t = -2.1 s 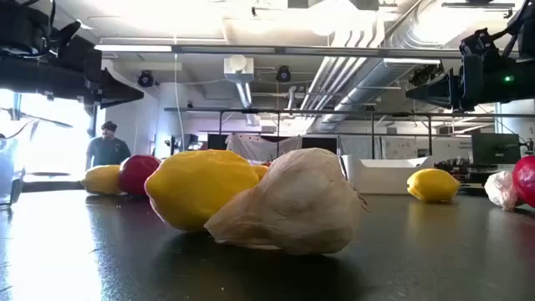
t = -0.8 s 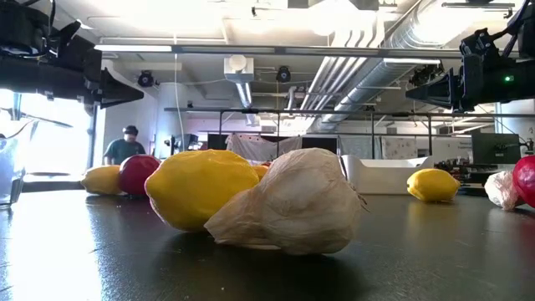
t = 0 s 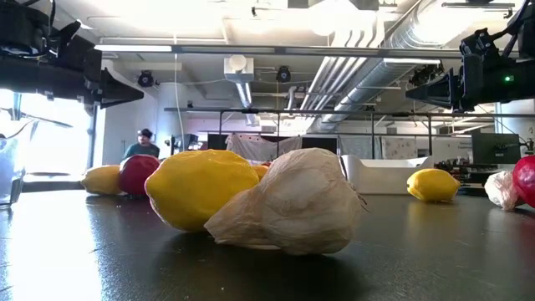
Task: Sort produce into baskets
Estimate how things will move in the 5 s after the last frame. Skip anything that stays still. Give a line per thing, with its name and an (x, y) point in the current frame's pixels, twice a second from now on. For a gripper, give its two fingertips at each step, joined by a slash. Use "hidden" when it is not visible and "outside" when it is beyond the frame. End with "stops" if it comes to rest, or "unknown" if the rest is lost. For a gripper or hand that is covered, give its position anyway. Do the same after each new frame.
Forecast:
right gripper: (405, 93)/(406, 95) (405, 93)/(406, 95) (405, 94)/(406, 96) (405, 78)/(406, 81) (405, 63)/(406, 66) (401, 52)/(402, 56) (381, 60)/(383, 63) (429, 97)/(429, 97) (491, 141)/(486, 139) (504, 172)/(496, 168) (507, 190)/(499, 184)

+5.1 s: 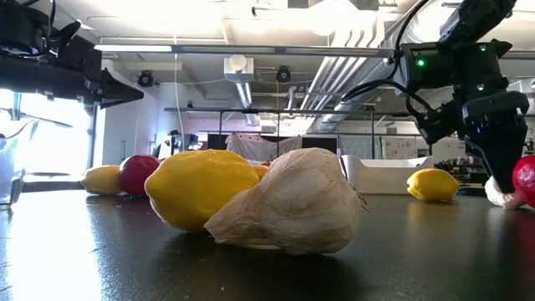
small white garlic bulb: (505, 190) (416, 133) (373, 132) hidden hidden hidden hidden hidden hidden hidden hidden
right gripper: (507, 193)/(500, 186) (413, 128)/(419, 129) (368, 138)/(382, 137) (369, 169)/(383, 169) (364, 170)/(380, 170) (360, 158)/(379, 157) (348, 140)/(362, 140) (336, 121)/(345, 122) (330, 114)/(336, 116) (316, 117)/(320, 119) (300, 120)/(303, 123)

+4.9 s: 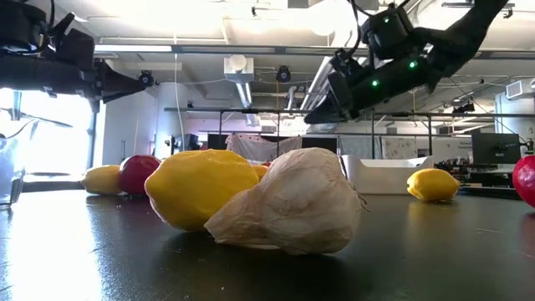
yellow lemon: (105, 180) (105, 180) (105, 180) (105, 180) (105, 180) (105, 180) (106, 180) (110, 179) (108, 173) (126, 158) (172, 129)
left gripper: (145, 86)/(144, 89) (150, 102)/(148, 105) (155, 103)/(153, 106) (163, 96)/(160, 99) (158, 108)/(155, 109) (109, 141)/(112, 139) (93, 173)/(97, 169) (95, 184)/(102, 180) (92, 179)/(99, 175) (112, 166)/(117, 163) (165, 138)/(164, 139)
right gripper: (304, 120)/(308, 122) (283, 122)/(286, 125) (279, 115)/(281, 118) (279, 116)/(281, 119) (280, 119)/(282, 122) (281, 122)/(283, 126) stops

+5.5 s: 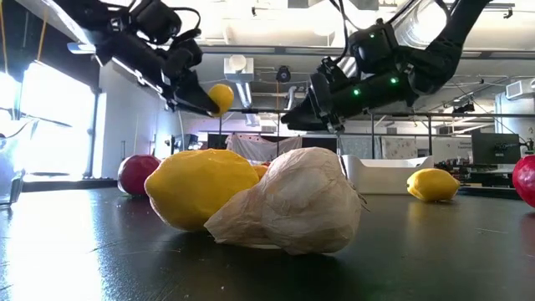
yellow lemon: (219, 100) (236, 89) (242, 89) (249, 81) (256, 70) (262, 61) (278, 50) (337, 50) (451, 42) hidden hidden
left gripper: (219, 111)/(211, 115) (237, 98)/(232, 106) (245, 97)/(240, 106) (252, 88)/(249, 97) (260, 76)/(258, 85) (266, 67)/(265, 76) (264, 76)/(268, 87) (263, 81)/(269, 93) (264, 80)/(270, 92) (266, 83)/(270, 93) (267, 84)/(270, 93)
right gripper: (281, 120)/(288, 127) (261, 99)/(274, 111) (255, 80)/(265, 94) (252, 67)/(263, 85) (249, 55)/(262, 77) (247, 45)/(261, 70) (262, 35)/(276, 58) (316, 40)/(343, 59) (419, 40)/(448, 67) outside outside

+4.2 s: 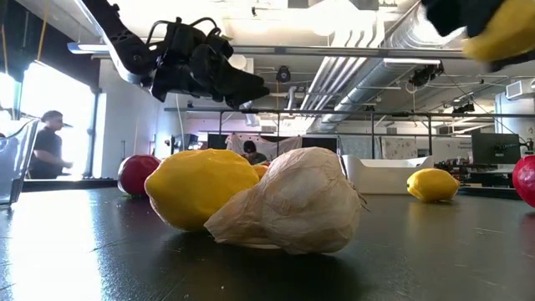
left gripper: (264, 80)/(270, 92) (267, 85)/(270, 94) (267, 84)/(270, 92) (268, 82)/(271, 91) (268, 81)/(271, 90) (267, 80)/(270, 89) (264, 87)/(266, 93) (262, 95)/(261, 98) (262, 97)/(261, 100) stops
right gripper: (468, 35)/(493, 69) outside outside outside outside outside outside (452, 134)/(461, 130) (410, 145)/(454, 135) (451, 151)/(481, 139) (493, 157)/(507, 143)

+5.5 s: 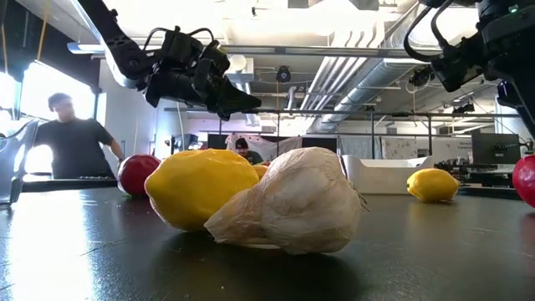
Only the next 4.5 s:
right gripper: (533, 163)/(533, 146) (533, 173)/(533, 159) (533, 177)/(533, 165) (533, 169)/(533, 159) (533, 160)/(533, 153) outside outside outside outside outside

